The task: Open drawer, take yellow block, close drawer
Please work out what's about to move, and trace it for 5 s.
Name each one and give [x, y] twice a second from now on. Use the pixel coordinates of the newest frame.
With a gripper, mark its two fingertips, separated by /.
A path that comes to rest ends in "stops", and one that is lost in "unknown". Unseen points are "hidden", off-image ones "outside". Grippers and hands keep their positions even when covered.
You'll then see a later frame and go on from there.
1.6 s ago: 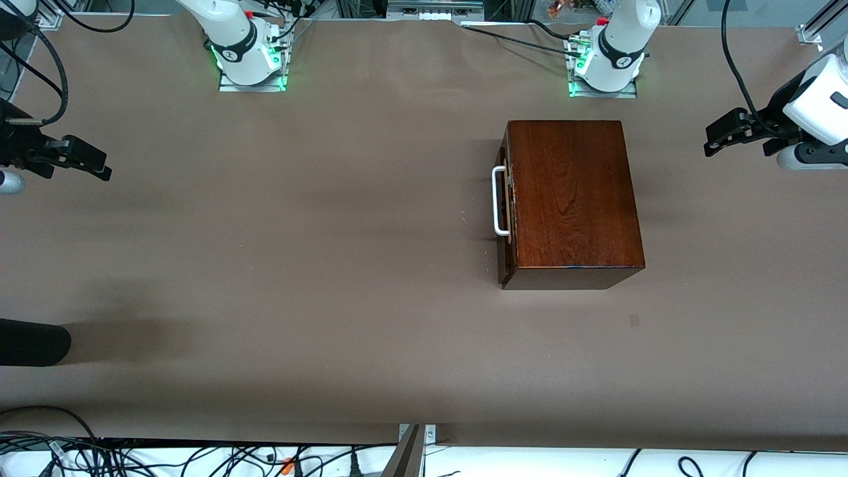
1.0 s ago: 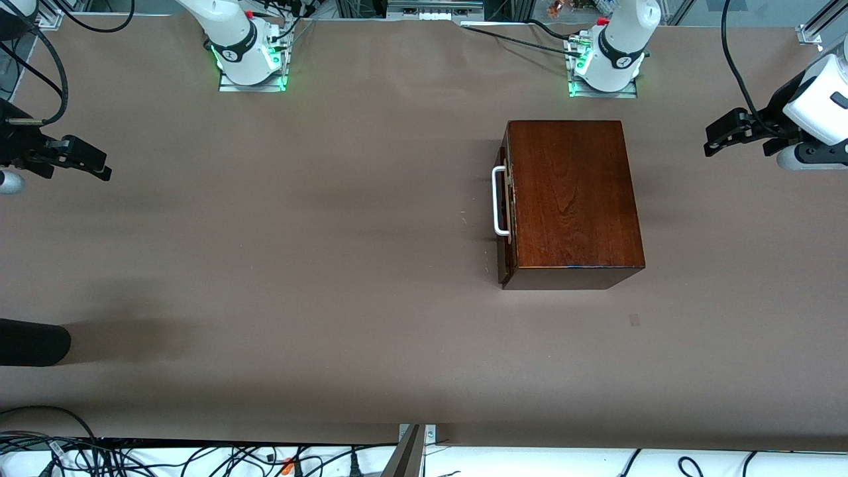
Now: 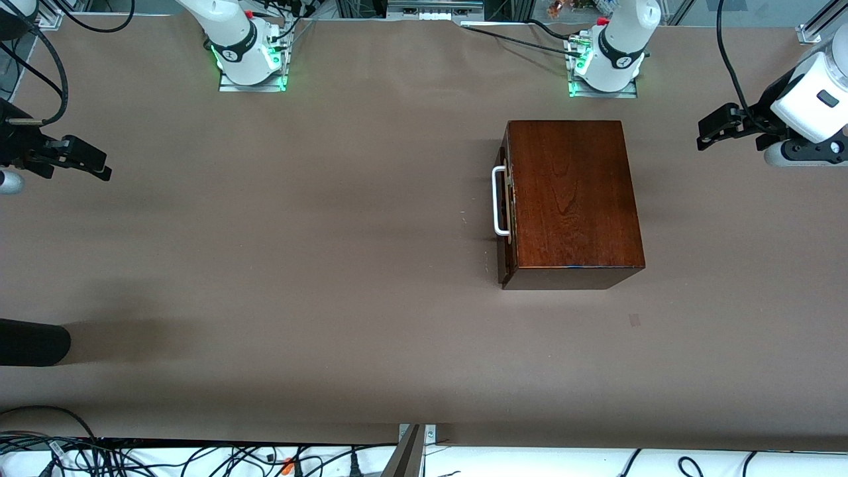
robot's left gripper: [701, 144]/[756, 144] [696, 140]/[750, 140] [616, 141]/[667, 148] [518, 173]/[564, 177] [467, 182]/[509, 184] [462, 188]/[501, 190] [466, 192]/[503, 194] [468, 198]/[505, 199] [463, 200]/[500, 200] [462, 200]/[498, 200] [452, 202]/[488, 201]

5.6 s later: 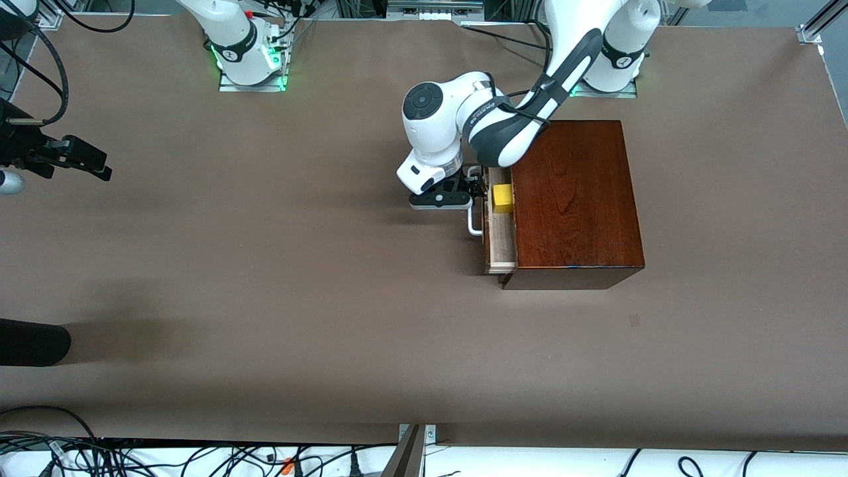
yellow block: [505, 197] [494, 197] stops
robot's left gripper: [435, 201]/[471, 200] [425, 201]/[461, 201] [418, 201]/[454, 201] [416, 183]/[455, 181] [480, 173]/[526, 172] [596, 179]/[648, 186] [681, 161]/[735, 174] [716, 160]/[771, 167] [710, 162]/[763, 164] stops
robot's right gripper: [54, 173]/[107, 176] [54, 173]/[107, 176] [54, 173]/[107, 176] [55, 174]/[108, 176] [98, 165]/[148, 170] [207, 133]/[248, 156] [345, 112]/[367, 148] [434, 111]/[441, 150] [475, 144]/[475, 180] [482, 165]/[482, 199] [486, 173]/[486, 206]

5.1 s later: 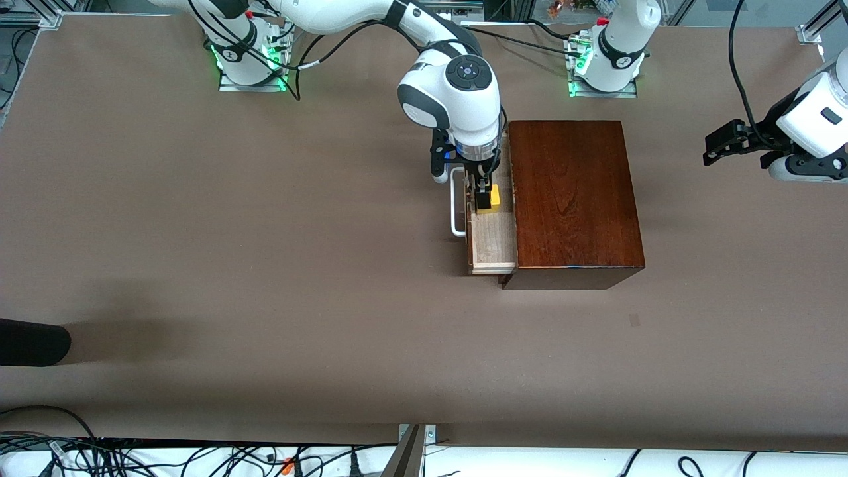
yellow block: [488, 197] [488, 197] [488, 194] [473, 180] [434, 164] [314, 170] [212, 167] [214, 187] [231, 202] [234, 205] [237, 208]
robot's right gripper: [486, 174]/[486, 207] [485, 177]/[485, 210] [486, 184]/[487, 206] [487, 177]/[486, 198] [431, 154]/[440, 177] [302, 161]/[322, 178] [195, 161]/[219, 169] [204, 185]/[225, 186] [222, 204]/[241, 203] [226, 208]/[245, 208] [216, 206]/[249, 204]

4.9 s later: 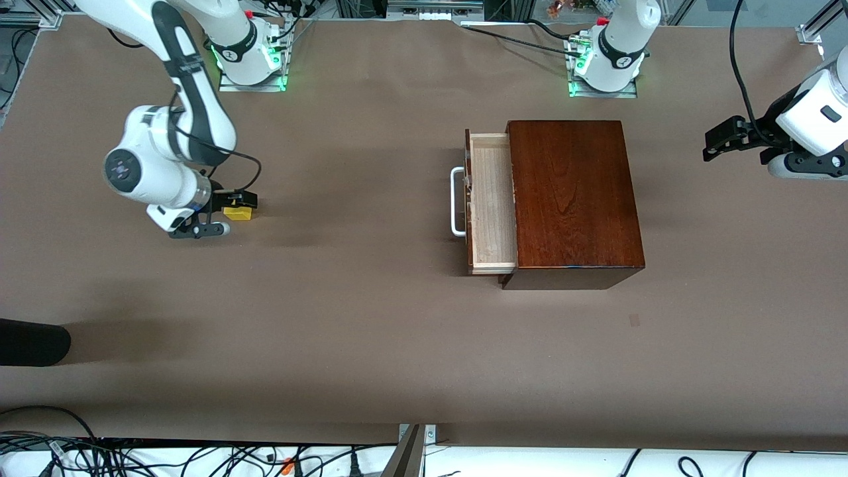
robot's left gripper: [707, 155]/[760, 158] [707, 155]/[760, 158] [705, 155]/[759, 158] [705, 155]/[758, 158] [705, 155]/[758, 158] [705, 154]/[758, 157] [704, 153]/[757, 156] [703, 153]/[756, 156] [702, 152]/[755, 156] [622, 138]/[672, 152] [487, 142]/[521, 172]
robot's right gripper: [220, 207]/[253, 205] [175, 192]/[215, 189] [129, 160]/[174, 156] [86, 148]/[137, 145] [79, 153]/[130, 152] [74, 159]/[126, 158] [72, 161]/[124, 162] [73, 163]/[124, 164] stops

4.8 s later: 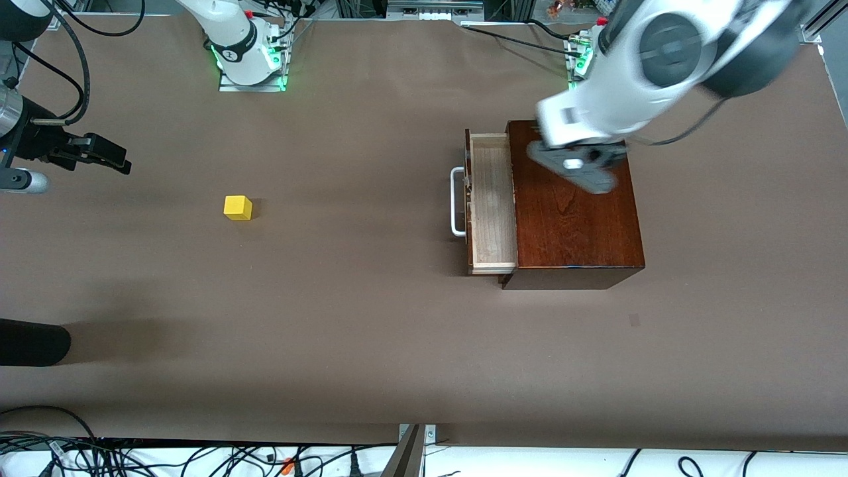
wooden drawer with white handle: [521, 203] [521, 203] [521, 203] [521, 203] [542, 203] [558, 203] stops
robot's left gripper: [544, 137]/[586, 161] [445, 149]/[466, 187] [427, 175]/[425, 212] [443, 184]/[437, 218] [468, 188]/[465, 224] [481, 193]/[480, 229] [488, 193]/[487, 230] [469, 180]/[479, 218] [508, 167]/[535, 203] [607, 166]/[649, 196] [691, 163]/[746, 174]

